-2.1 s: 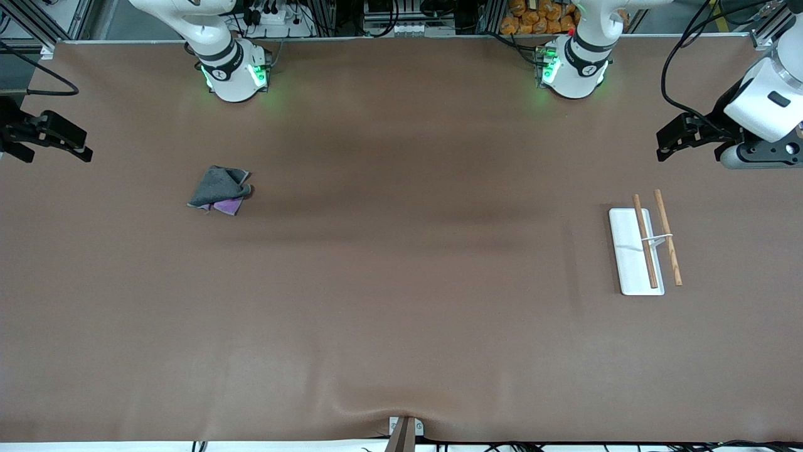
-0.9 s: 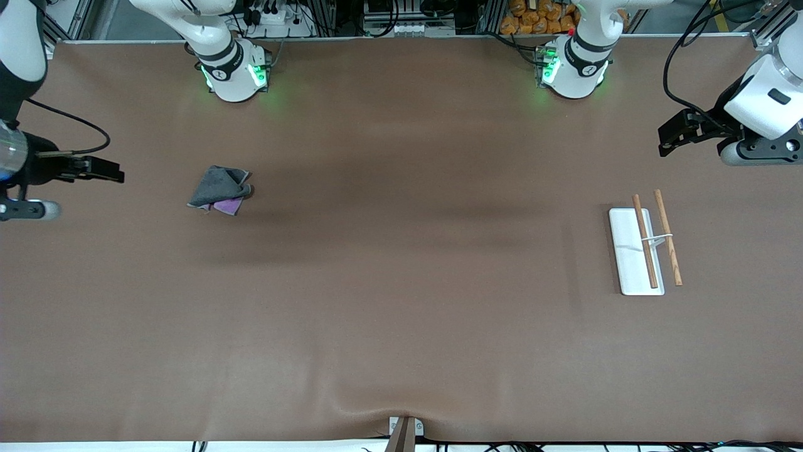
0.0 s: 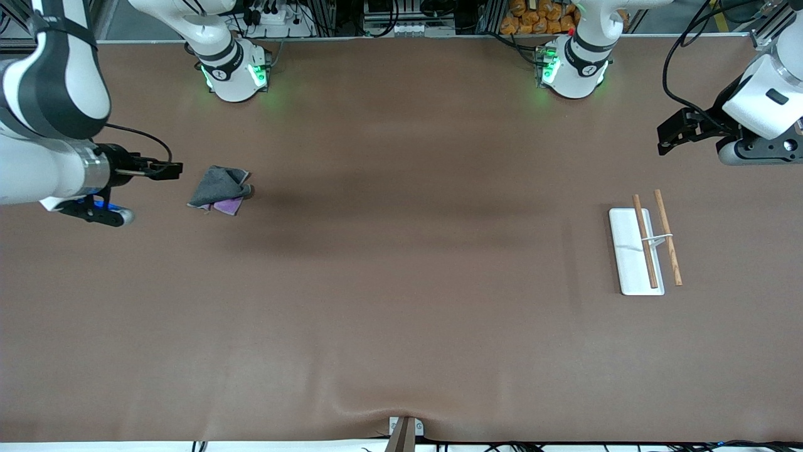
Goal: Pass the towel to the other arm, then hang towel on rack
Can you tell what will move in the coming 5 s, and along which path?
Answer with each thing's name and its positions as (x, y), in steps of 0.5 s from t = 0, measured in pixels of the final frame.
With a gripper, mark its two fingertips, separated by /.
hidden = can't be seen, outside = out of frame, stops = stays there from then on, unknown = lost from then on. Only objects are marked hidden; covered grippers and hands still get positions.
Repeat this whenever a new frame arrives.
grey and purple towel: (221, 190) (221, 190) (221, 190) (221, 190) (221, 190) (221, 190) (221, 190) (224, 189) (225, 189) (226, 193) (238, 194)
robot's right gripper: (141, 157)/(180, 166) (166, 155)/(202, 170) (193, 162)/(223, 179) (190, 177)/(215, 196) (199, 188)/(221, 205) (206, 192)/(224, 206) (210, 192)/(227, 205) (216, 190)/(227, 198) (220, 188)/(221, 189) (202, 180)/(203, 181) (215, 175)/(216, 176)

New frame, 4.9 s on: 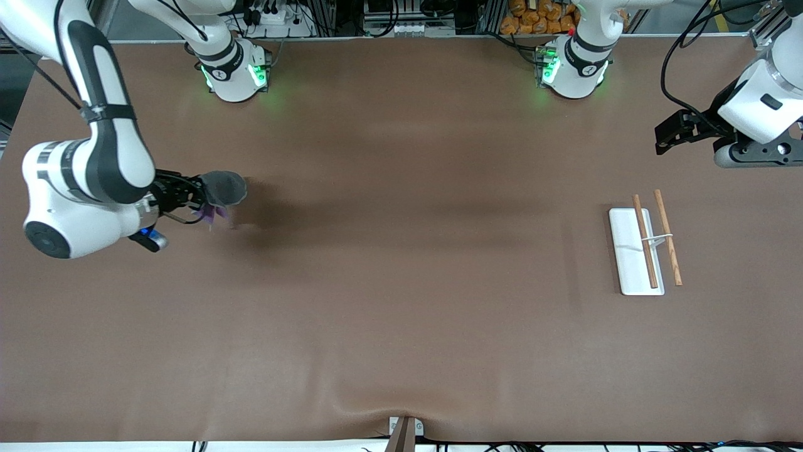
grey and purple towel: (221, 195) (279, 194) (338, 194) (387, 195) (418, 201) (455, 219) (472, 237) (470, 239) (469, 237) stops
robot's left gripper: (660, 150)/(712, 149) (660, 150)/(713, 149) (661, 149)/(713, 148) (661, 149)/(713, 148) (660, 149)/(713, 148) (660, 148)/(712, 147) (627, 180)/(673, 177) (568, 229)/(599, 217) (499, 257)/(522, 234) (479, 267)/(496, 239) (473, 264)/(488, 236)
robot's right gripper: (201, 178)/(202, 179) (253, 169)/(254, 169) (325, 167)/(325, 168) (380, 170)/(380, 171) (418, 177)/(418, 178) (455, 205)/(455, 206) (473, 218)/(473, 218) stops

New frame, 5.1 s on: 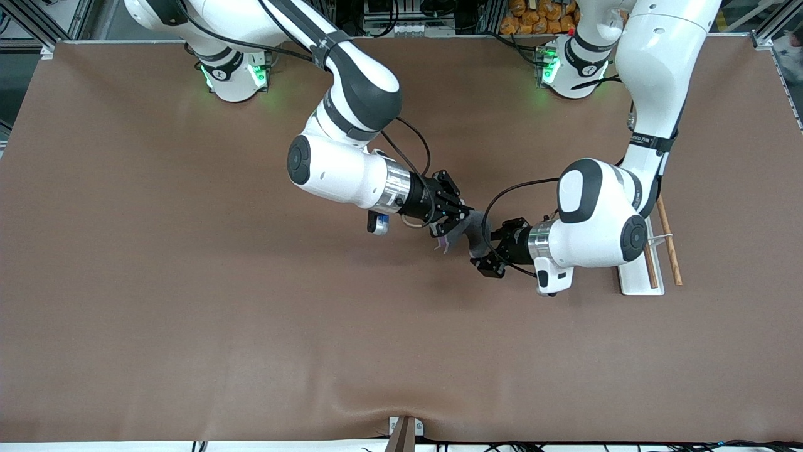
grey and purple towel: (467, 232) (468, 231) (486, 238) (504, 245) (558, 245) (617, 241) (641, 238) (643, 237) (649, 236) stops
robot's left gripper: (473, 261)/(487, 236) (479, 247)/(481, 243) (492, 243)/(493, 243) (511, 240)/(512, 239) (585, 228)/(586, 227) (646, 225)/(647, 225) (674, 224)/(675, 224) (679, 230)/(680, 230) (689, 229)/(690, 229) (696, 229)/(697, 229) (688, 237)/(698, 237)
robot's right gripper: (471, 213)/(471, 214) (470, 212)/(470, 213) (465, 200)/(465, 221) (443, 183)/(446, 227) (406, 162)/(416, 206) (336, 151)/(358, 190) (271, 149)/(304, 181) (198, 162)/(240, 182) (131, 176)/(179, 183) (117, 174)/(163, 177) (62, 180)/(111, 175)

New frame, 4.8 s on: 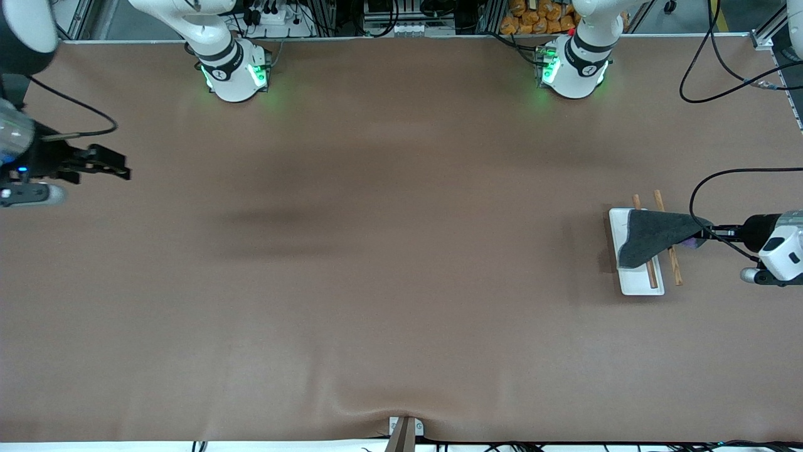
robot's left gripper: (696, 233)/(697, 233) (683, 238)/(705, 239) (697, 234)/(727, 238) (701, 234)/(728, 242) (705, 234)/(724, 245) (709, 236)/(725, 247) (775, 219)/(787, 227) (780, 200)/(787, 203) (729, 171)/(764, 172) (684, 167)/(731, 166) (676, 168)/(725, 168)
robot's right gripper: (82, 179)/(129, 175) (59, 167)/(110, 161) (44, 155)/(97, 148) (49, 154)/(102, 147) (42, 151)/(97, 144) (41, 152)/(96, 145) (45, 150)/(99, 148) stops

